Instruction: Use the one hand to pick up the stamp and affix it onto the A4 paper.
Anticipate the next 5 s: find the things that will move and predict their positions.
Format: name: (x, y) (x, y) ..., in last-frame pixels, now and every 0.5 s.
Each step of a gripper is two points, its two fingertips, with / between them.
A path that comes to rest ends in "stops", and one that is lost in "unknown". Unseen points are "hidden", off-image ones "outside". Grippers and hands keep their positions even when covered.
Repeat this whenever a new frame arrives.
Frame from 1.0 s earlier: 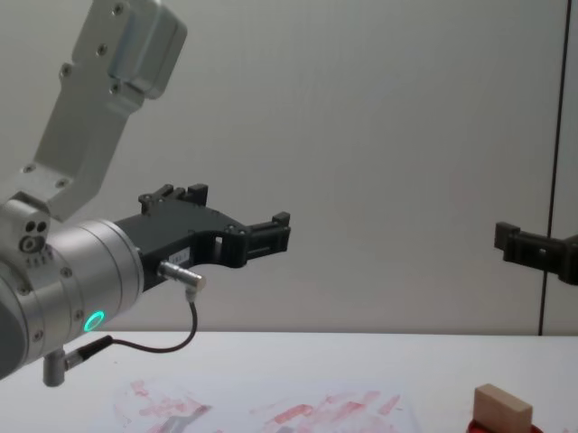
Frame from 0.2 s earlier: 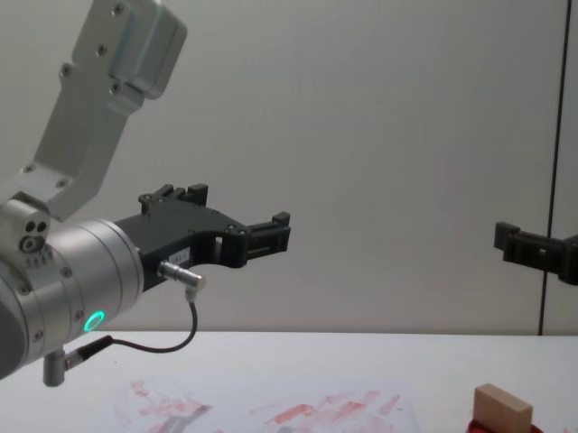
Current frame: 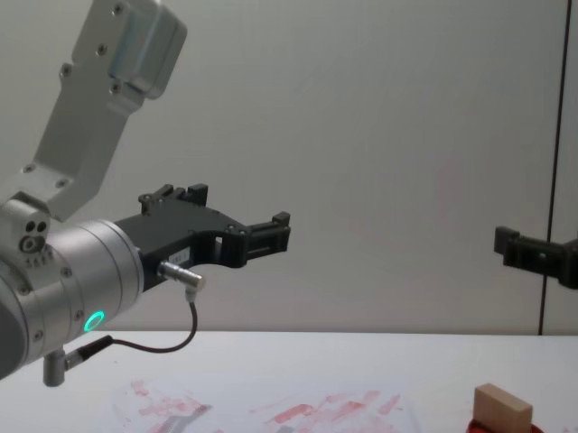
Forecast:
wooden block stamp: (502, 411) (502, 411) (502, 411) (502, 411) (503, 410) (500, 402) (476, 396) (439, 392) (402, 388) (394, 400) (393, 416)
robot's right gripper: (496, 240)/(575, 225) (497, 298)/(571, 278) (483, 364)/(553, 338) (474, 404)/(544, 376) (475, 414)/(522, 395) (484, 404)/(501, 398) (461, 367)/(477, 361) (400, 351)/(415, 344) (380, 378)/(395, 371) (378, 399)/(393, 391) (379, 413)/(393, 405)

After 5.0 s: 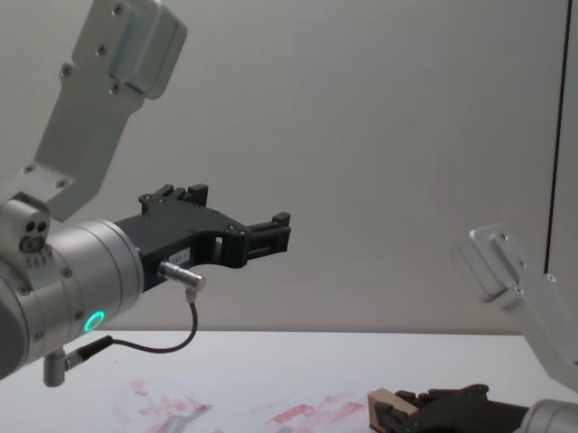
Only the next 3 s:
wooden block stamp: (393, 416) (397, 406) (426, 384) (471, 355) (486, 376) (502, 397) (514, 413)
robot's right gripper: (379, 413)/(393, 405) (383, 416)/(397, 408) (402, 356)/(417, 350) (456, 348)/(470, 342) (488, 384)/(503, 378) (496, 417)/(512, 409) (477, 402)/(527, 382)

